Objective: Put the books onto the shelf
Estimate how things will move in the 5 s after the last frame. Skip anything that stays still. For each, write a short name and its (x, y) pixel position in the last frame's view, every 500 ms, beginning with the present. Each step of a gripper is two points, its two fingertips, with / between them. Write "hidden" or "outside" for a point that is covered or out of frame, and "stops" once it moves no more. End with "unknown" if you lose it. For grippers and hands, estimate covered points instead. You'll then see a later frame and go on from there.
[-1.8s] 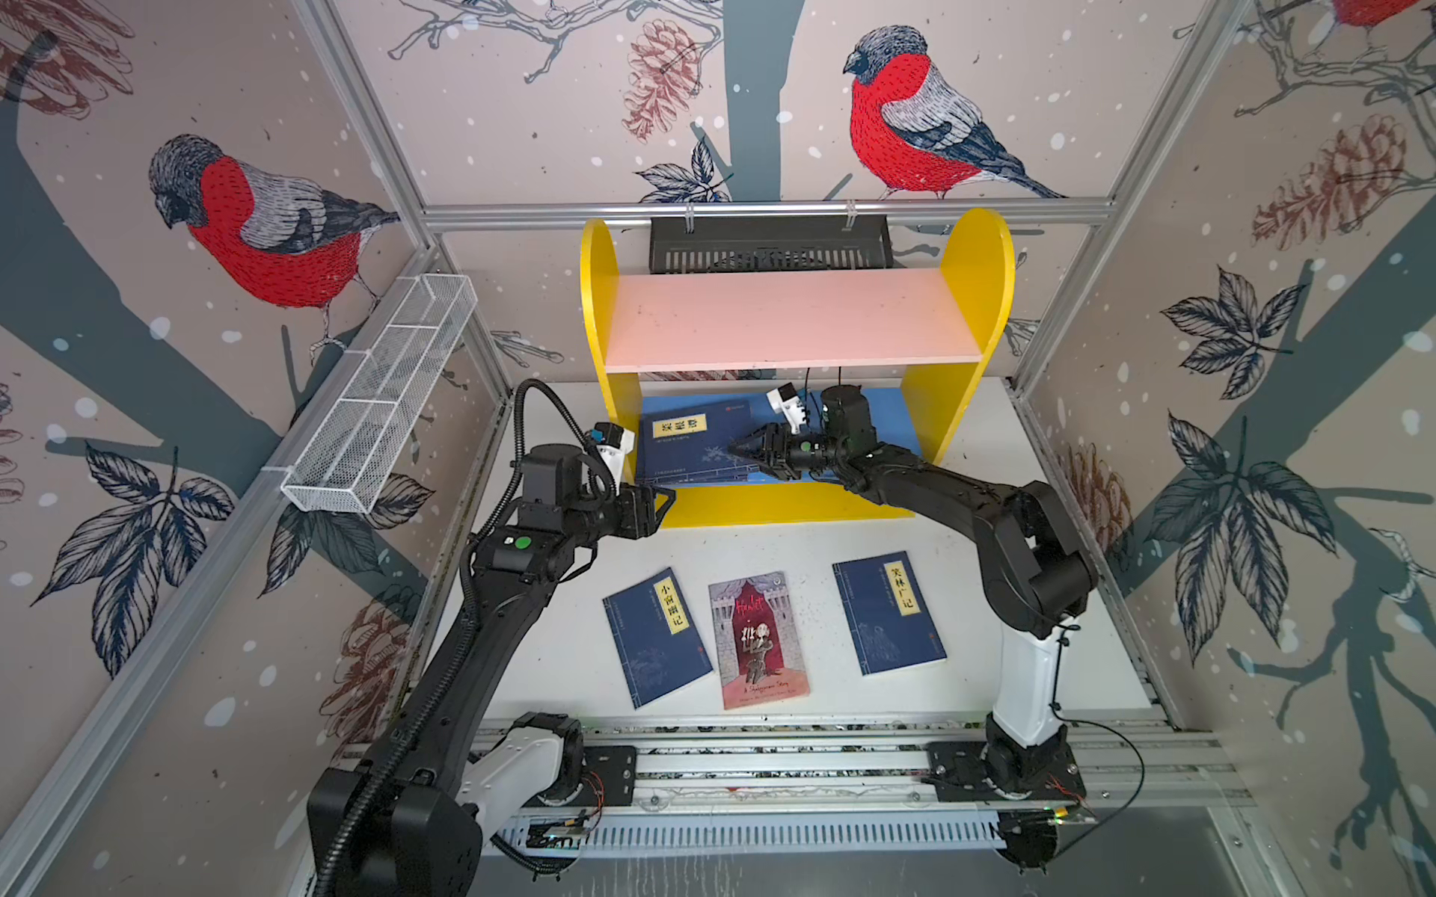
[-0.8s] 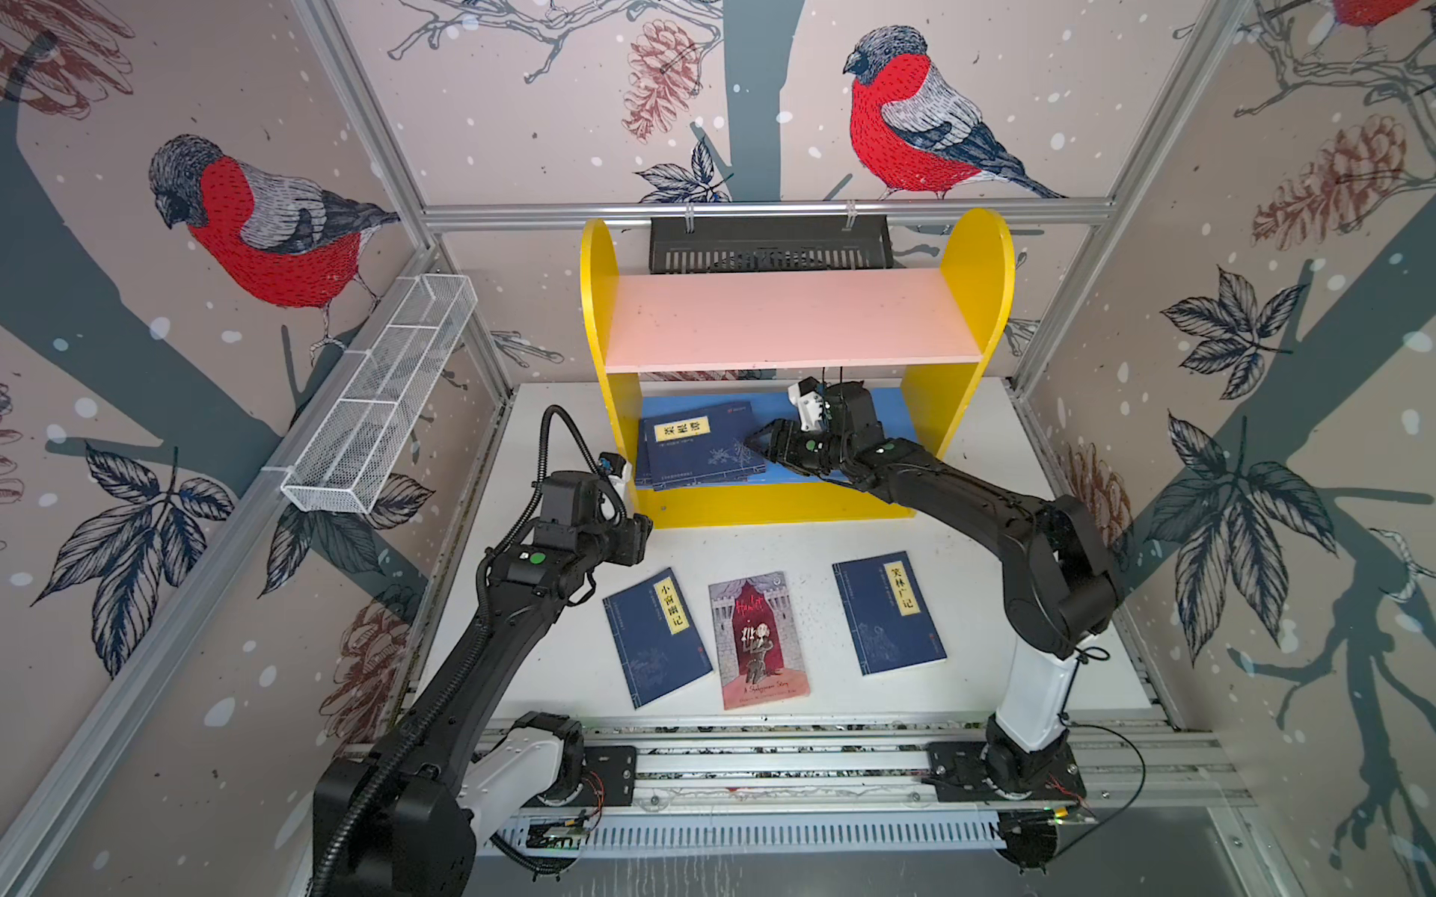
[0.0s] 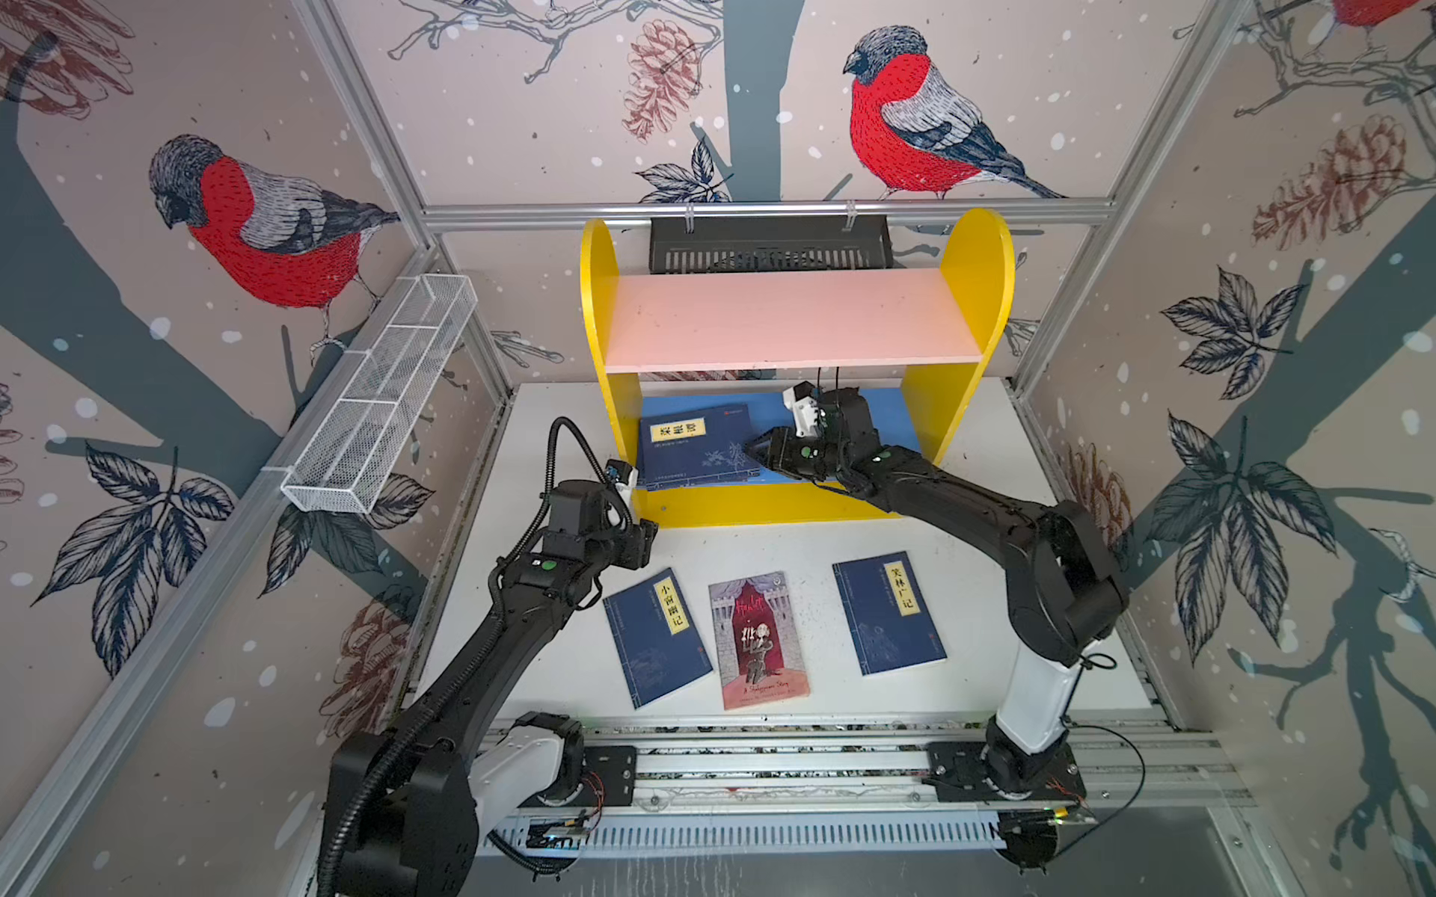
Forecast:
robot's left gripper: (622, 519)/(656, 527) (614, 508)/(648, 512) (612, 500)/(647, 505) (605, 493)/(641, 497) (604, 488)/(639, 494) (605, 497)/(641, 506) (602, 489)/(639, 496) (599, 486)/(636, 492) (599, 490)/(636, 496) stops

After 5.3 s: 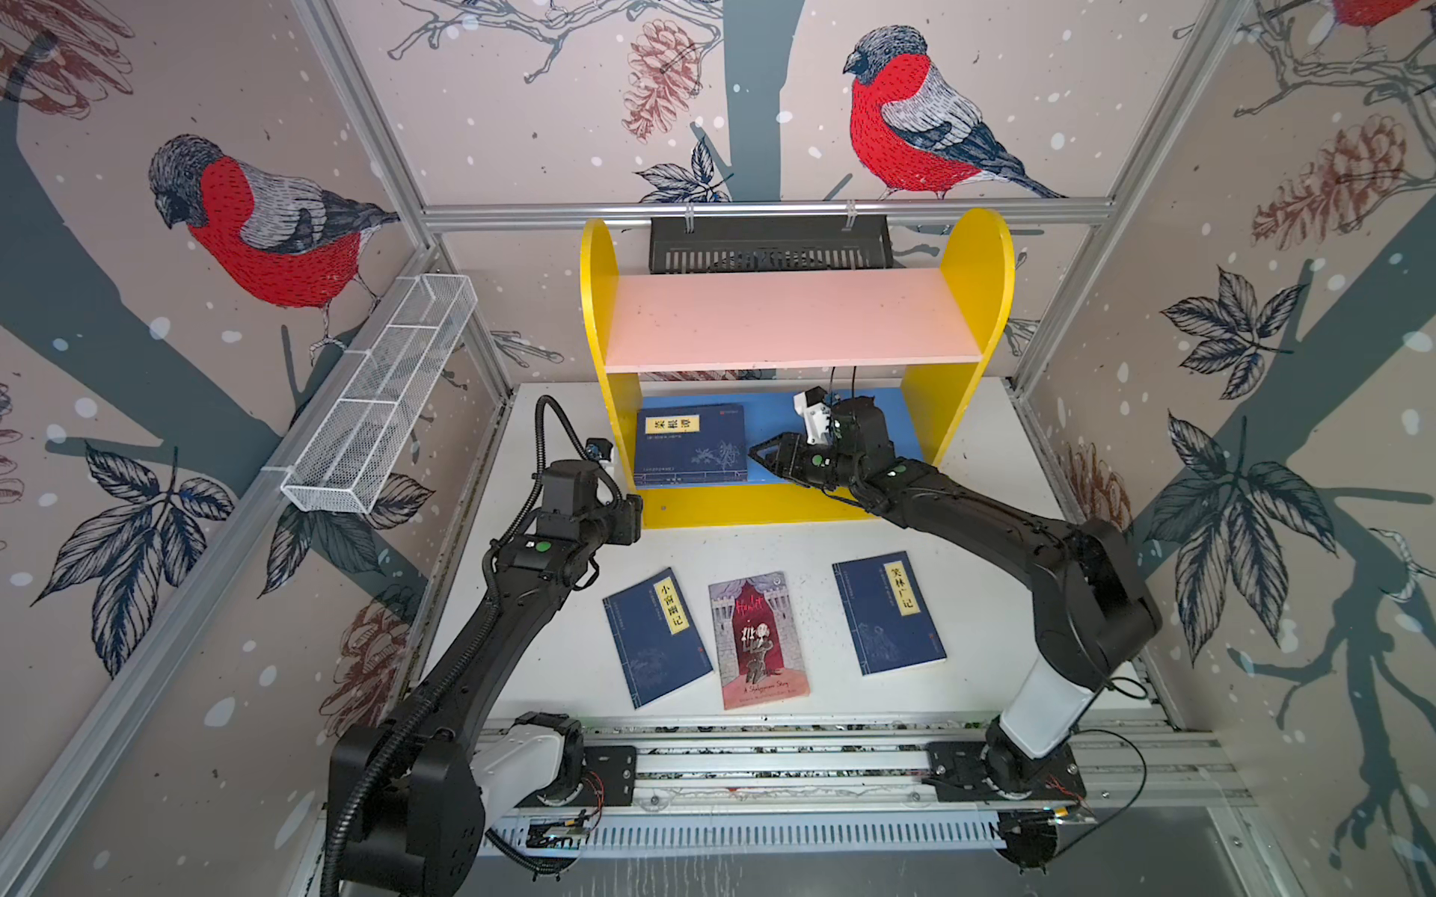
dark blue book: (889, 612) (889, 612) (889, 612) (889, 612) (889, 612) (889, 612) (885, 612) (866, 609) stops
robot's left gripper: (604, 500)/(640, 502) (605, 510)/(637, 507) (593, 536)/(620, 523) (615, 548)/(638, 535) (660, 557)/(682, 549) (716, 575)/(736, 578) (760, 574)/(781, 577) (787, 599)/(809, 603) (802, 607)/(824, 613) (808, 614)/(829, 620) (822, 623)/(840, 628)
robot's right gripper: (750, 452)/(764, 458) (775, 511)/(792, 513) (785, 571)/(805, 572) (843, 560)/(874, 572) (915, 572)/(948, 599) (918, 586)/(949, 615) (899, 602)/(927, 627) (875, 607)/(904, 626) (883, 610)/(908, 629) (881, 614)/(904, 632) (880, 618)/(896, 630)

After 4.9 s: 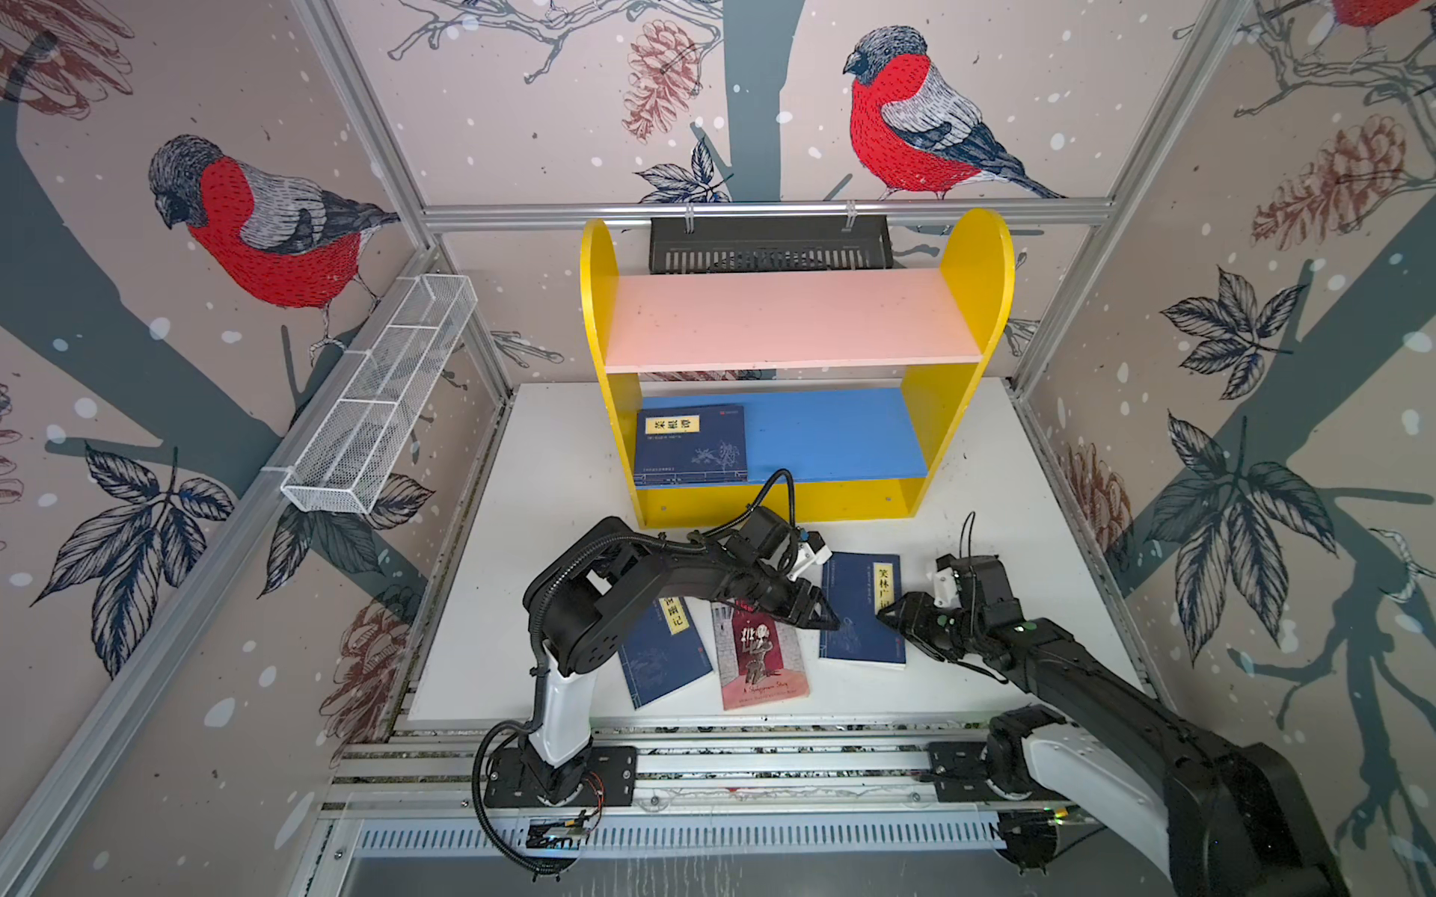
dark blue book: (862, 608) (862, 599) (859, 586) (839, 555) (811, 553) (779, 538) (759, 511) (752, 497) (755, 496) (781, 476) (805, 508)
robot's left gripper: (820, 623)/(838, 628) (822, 624)/(840, 630) (810, 589)/(830, 599) (782, 560)/(796, 576) (782, 545)/(788, 549) (765, 526)/(766, 527) (743, 499)/(744, 498) (736, 489)/(737, 489) (735, 491)/(735, 491) (730, 488)/(736, 489) (726, 504)/(728, 508)
robot's right gripper: (879, 616)/(898, 630) (884, 615)/(889, 619) (882, 595)/(885, 596) (870, 563)/(872, 564) (831, 568)/(832, 568) (838, 551)/(856, 550) (822, 583)/(833, 581) (795, 568)/(806, 566) (769, 533)/(774, 532) (798, 508)/(799, 508) (834, 533)/(835, 532)

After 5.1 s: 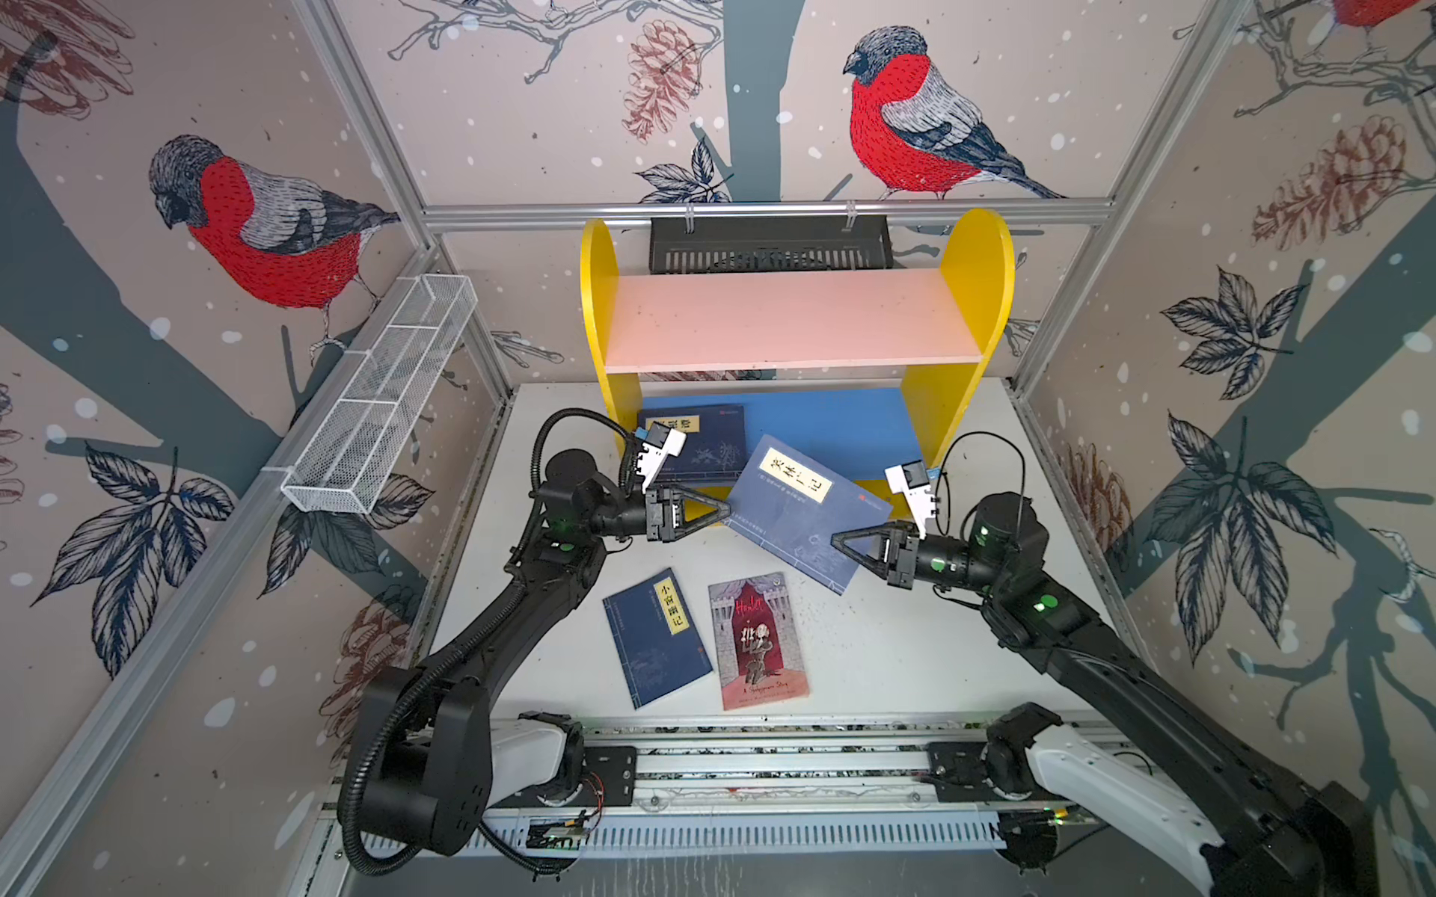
dark blue book: (808, 514) (772, 530) (759, 516) (745, 496) (745, 496) (743, 485) (769, 458) (754, 443) (709, 433) (696, 433) (690, 433)
robot's left gripper: (727, 506)/(728, 510) (736, 520)/(736, 522) (728, 505)/(729, 505) (718, 494)/(719, 493) (717, 494)/(717, 493) (714, 488)/(716, 487) (692, 467)/(711, 473) (694, 465)/(716, 483) (675, 466)/(700, 482) stops
robot's right gripper: (833, 539)/(834, 538) (806, 549)/(806, 548) (807, 540)/(812, 534) (800, 553)/(801, 550) (798, 537)/(798, 535) (794, 523)/(794, 522) (819, 489)/(820, 489) (802, 473)/(803, 473) (751, 454)/(752, 455) (737, 455)/(738, 456) (730, 450)/(732, 452)

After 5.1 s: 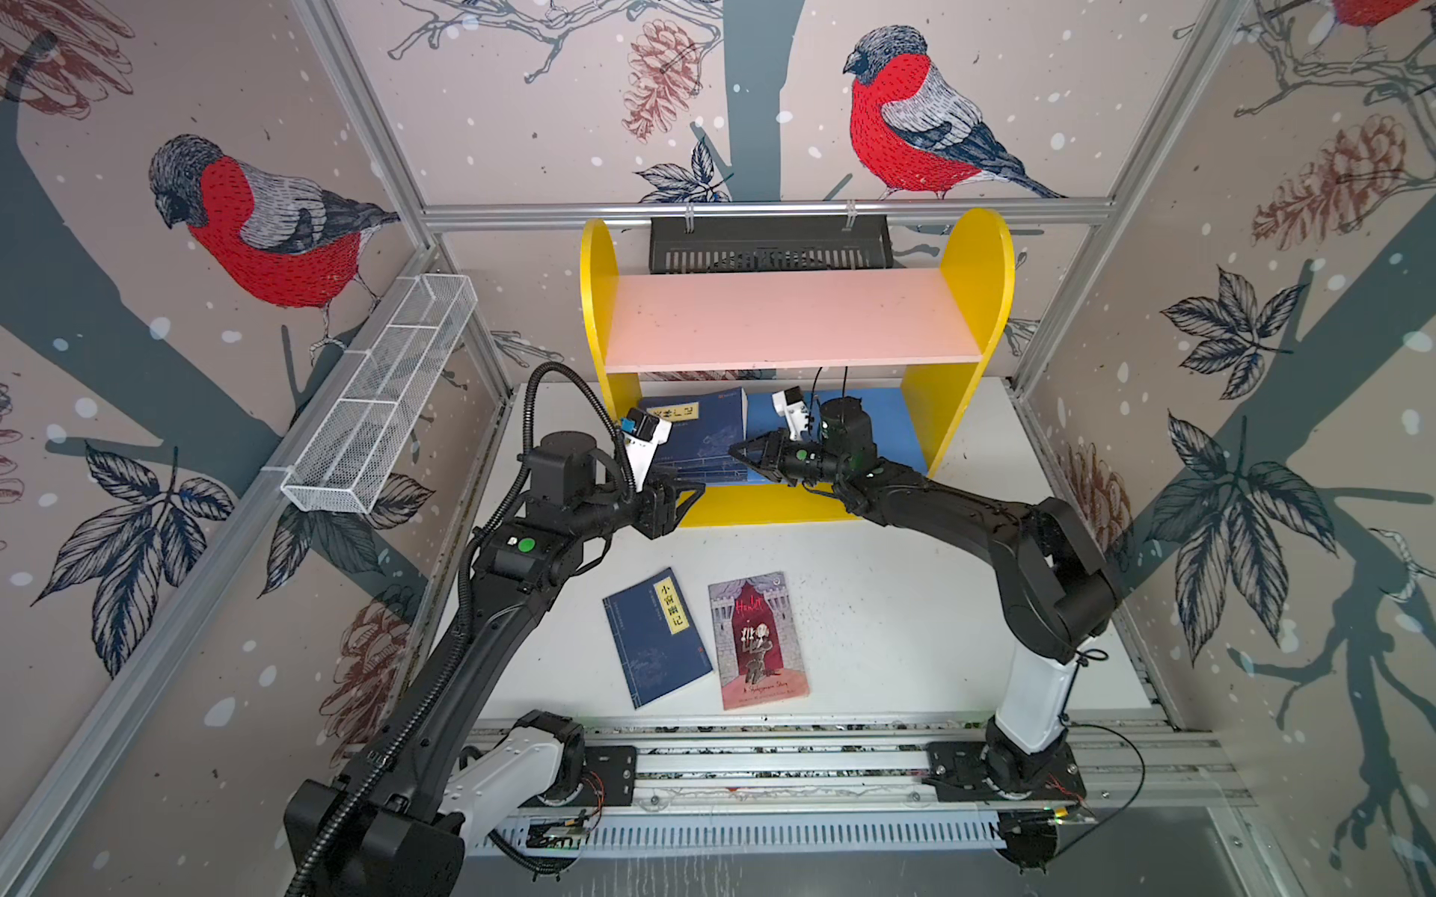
robot's right gripper: (730, 451)/(732, 453) (731, 454)/(733, 456) (728, 455)/(738, 463) (730, 450)/(750, 459) (749, 458)/(764, 462) (747, 483)/(749, 484) (738, 481)/(740, 482) (740, 479)/(742, 480) (739, 476)/(747, 477) (743, 469)/(754, 472) (741, 463)/(751, 465)

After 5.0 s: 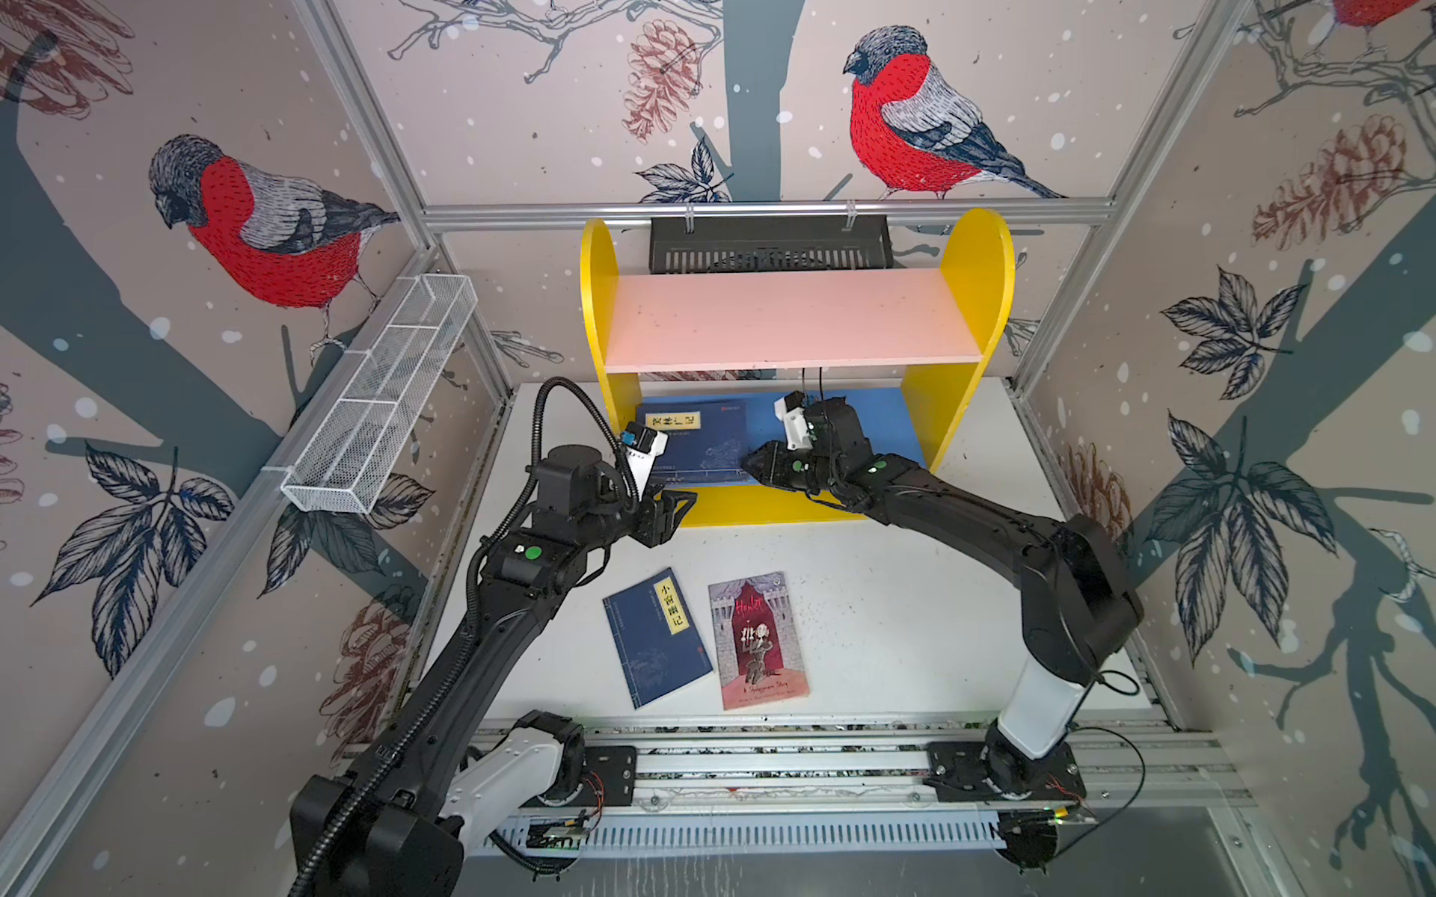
robot's left gripper: (667, 482)/(695, 496) (656, 479)/(686, 492) (606, 469)/(647, 480) (595, 506)/(638, 518) (592, 496)/(641, 509) (592, 492)/(640, 503) (592, 490)/(639, 498) (592, 491)/(639, 499) (591, 491)/(639, 498) (601, 494)/(647, 499) (595, 525)/(639, 515)
robot's right gripper: (741, 463)/(751, 465) (738, 463)/(748, 465) (751, 461)/(761, 464) (757, 465)/(766, 467) (758, 462)/(767, 465) (746, 458)/(754, 460) (742, 456)/(747, 457) (740, 453)/(742, 453) (737, 451)/(744, 453) (765, 489)/(775, 489) (757, 592)/(770, 588)

